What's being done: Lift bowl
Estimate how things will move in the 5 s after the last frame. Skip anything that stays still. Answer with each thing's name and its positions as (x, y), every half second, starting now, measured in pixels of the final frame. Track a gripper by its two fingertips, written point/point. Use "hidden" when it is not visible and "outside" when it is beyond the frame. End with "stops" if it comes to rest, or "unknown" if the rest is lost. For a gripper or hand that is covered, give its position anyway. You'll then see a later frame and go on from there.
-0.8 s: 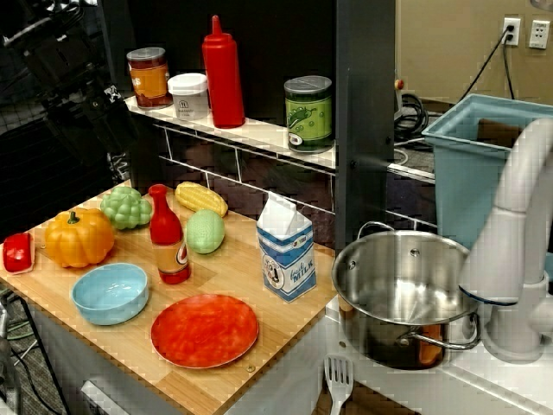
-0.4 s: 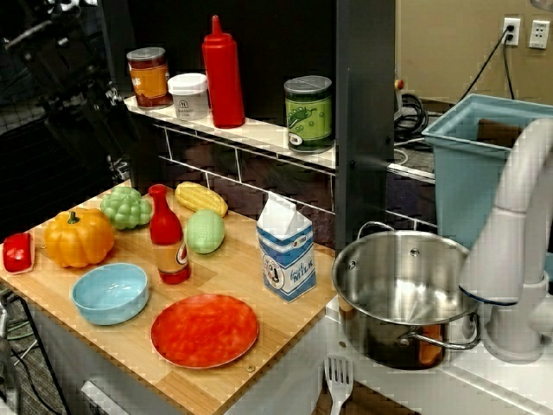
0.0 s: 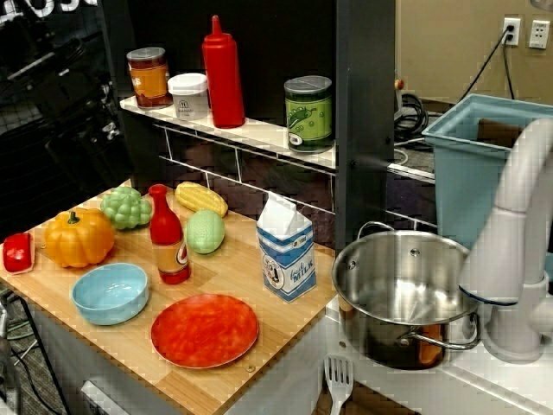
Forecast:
light blue bowl: (111, 294) (111, 294) (111, 294) (111, 294) (111, 294) (111, 294) (111, 294) (111, 294) (108, 290) (108, 279) (98, 227)
black robot gripper: (91, 192)/(124, 176) (92, 214)/(122, 210) (93, 237)/(121, 243) (98, 255)/(125, 266) (106, 271)/(132, 282) (110, 281)/(137, 293) (112, 287)/(141, 301) (115, 296)/(146, 311) (123, 302)/(143, 313) (127, 286)/(136, 292) (117, 227)/(125, 230)

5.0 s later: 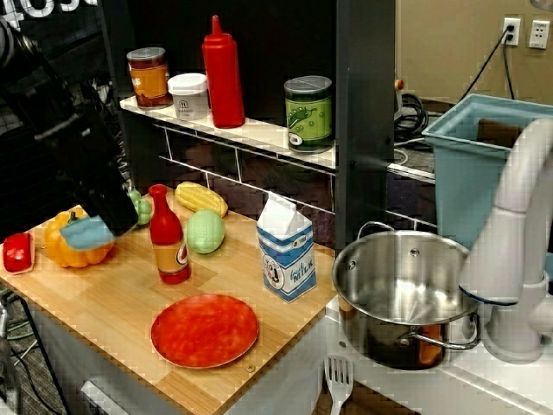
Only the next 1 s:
light blue bowl: (98, 227) (96, 186) (106, 145)
black robot gripper: (117, 227)/(125, 230) (116, 184)/(125, 184) (127, 140)/(136, 137)

